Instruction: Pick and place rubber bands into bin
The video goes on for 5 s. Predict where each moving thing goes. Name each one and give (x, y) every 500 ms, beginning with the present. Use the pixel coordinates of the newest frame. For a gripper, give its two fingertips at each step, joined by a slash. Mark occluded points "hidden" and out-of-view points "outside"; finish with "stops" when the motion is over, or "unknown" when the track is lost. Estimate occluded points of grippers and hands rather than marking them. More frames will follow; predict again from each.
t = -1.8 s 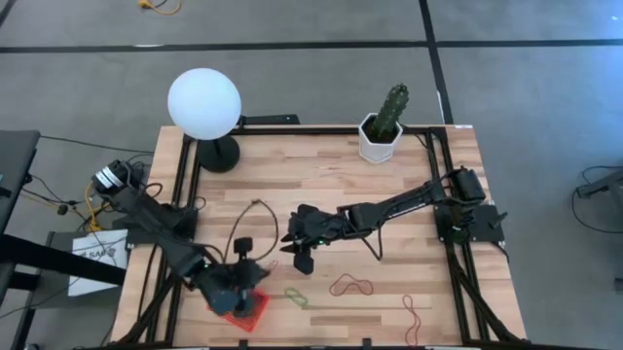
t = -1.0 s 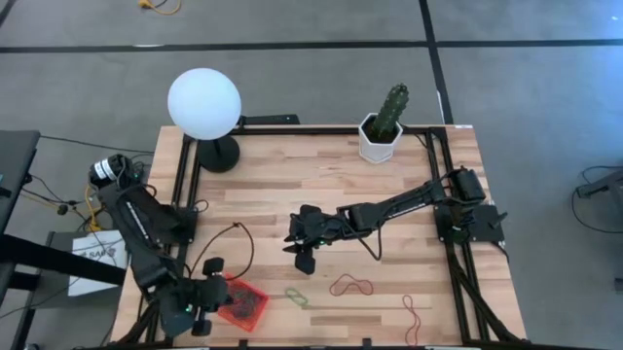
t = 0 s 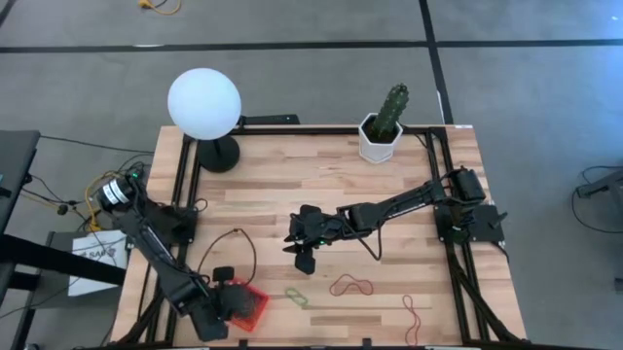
red rubber band: (412, 320) (412, 320) (412, 320) (412, 320) (412, 320) (412, 320) (412, 320) (402, 316) (308, 286) (278, 291) (248, 296)
robot's left gripper: (239, 301)/(239, 309) (232, 293)/(232, 300) (226, 251)/(228, 257) (242, 251)/(243, 257) (254, 244)/(256, 249) (256, 241)/(257, 246) (256, 241)/(257, 246) (256, 240)/(258, 246) (256, 235)/(258, 240) (256, 222)/(259, 227) (253, 217)/(256, 222)
robot's right gripper: (284, 249)/(285, 242) (290, 252)/(291, 244) (344, 226)/(346, 219) (379, 268)/(380, 263) (414, 296)/(419, 293) (409, 299)/(414, 296) (411, 298)/(413, 296) (389, 296)/(389, 296) (321, 282)/(321, 282) (269, 268)/(269, 268) (249, 296)/(249, 296)

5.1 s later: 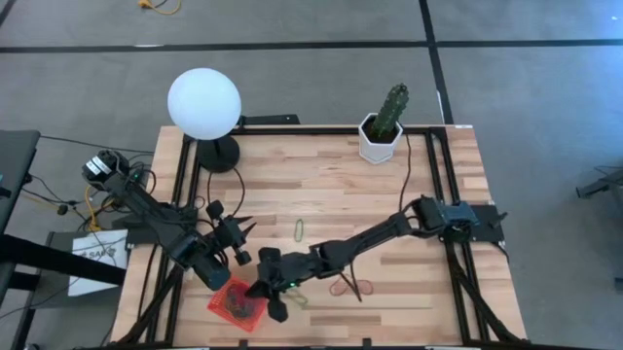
robot's left gripper: (253, 217)/(256, 222) (253, 217)/(256, 222) (253, 217)/(256, 222) (253, 218)/(256, 222) (262, 232)/(264, 237) (293, 256)/(293, 261) (333, 285)/(332, 291) (341, 279)/(342, 285) (336, 277)/(337, 282) stops
robot's right gripper: (245, 296)/(245, 296) (244, 292)/(244, 292) (249, 291)/(249, 291) (249, 292)/(249, 287) (280, 313)/(279, 309) (350, 256)/(351, 250) (386, 255)/(387, 250) (374, 280)/(373, 276) stops

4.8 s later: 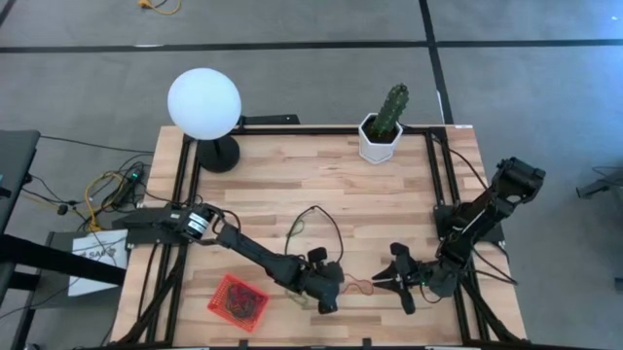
red rubber band: (351, 285) hidden hidden hidden hidden hidden hidden hidden (239, 303) stops
robot's left gripper: (335, 279)/(336, 280) (322, 276)/(322, 276) (276, 293)/(276, 293) (240, 298)/(240, 298) (221, 293)/(221, 293) (228, 286)/(229, 288) (248, 279)/(251, 283) (279, 249)/(281, 253) (298, 235)/(301, 239) (300, 229)/(302, 233) (302, 231)/(304, 234)
robot's right gripper: (372, 284)/(372, 280) (371, 283)/(371, 279) (371, 283)/(370, 278) (367, 276)/(367, 272) (363, 269)/(363, 264) (362, 267)/(362, 263) (355, 254)/(356, 250) (350, 246)/(351, 242) stops

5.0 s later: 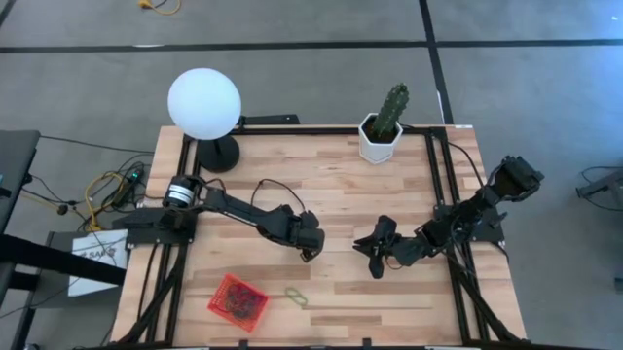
green rubber band: (296, 297) (296, 297) (296, 297) (296, 297) (296, 297) (296, 297) (296, 297) (296, 297) (296, 297) hidden (240, 311)
robot's left gripper: (302, 231)/(304, 234) (299, 227)/(300, 229) (297, 229)/(297, 229) (264, 256)/(264, 256) (244, 308)/(244, 308) (240, 302)/(240, 302) (241, 298)/(242, 303) (243, 294)/(245, 303) (243, 294)/(245, 302) (248, 291)/(250, 299) (238, 261)/(241, 269)
robot's right gripper: (353, 246)/(354, 242) (353, 248)/(354, 244) (353, 248)/(354, 244) (352, 246)/(353, 242) (345, 242)/(346, 238) (311, 262)/(311, 257) (299, 274)/(300, 269) (300, 287)/(301, 282) (298, 295)/(299, 290) (298, 294)/(298, 294) (251, 306)/(251, 306)

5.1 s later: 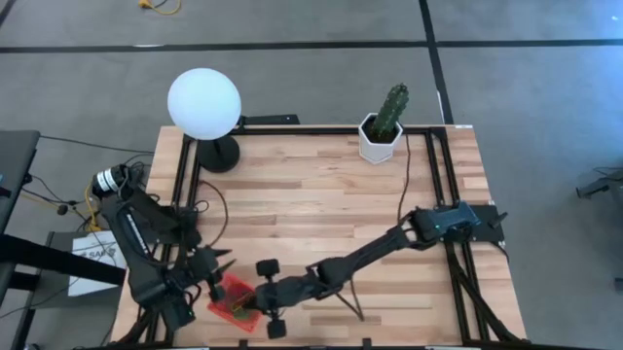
robot's left gripper: (233, 252)/(237, 260) (230, 246)/(234, 253) (229, 244)/(233, 251) (224, 209)/(229, 217) (225, 227)/(226, 234) (221, 223)/(220, 230) (232, 234)/(229, 242) (238, 209)/(236, 217) stops
robot's right gripper: (245, 307)/(245, 307) (243, 304)/(242, 302) (244, 305)/(243, 297) (306, 270)/(306, 262) (335, 277)/(333, 267) (360, 287)/(357, 278) (368, 268)/(363, 261) (382, 230)/(379, 223) (384, 231)/(381, 225) (391, 232)/(387, 225) (390, 231)/(387, 225)

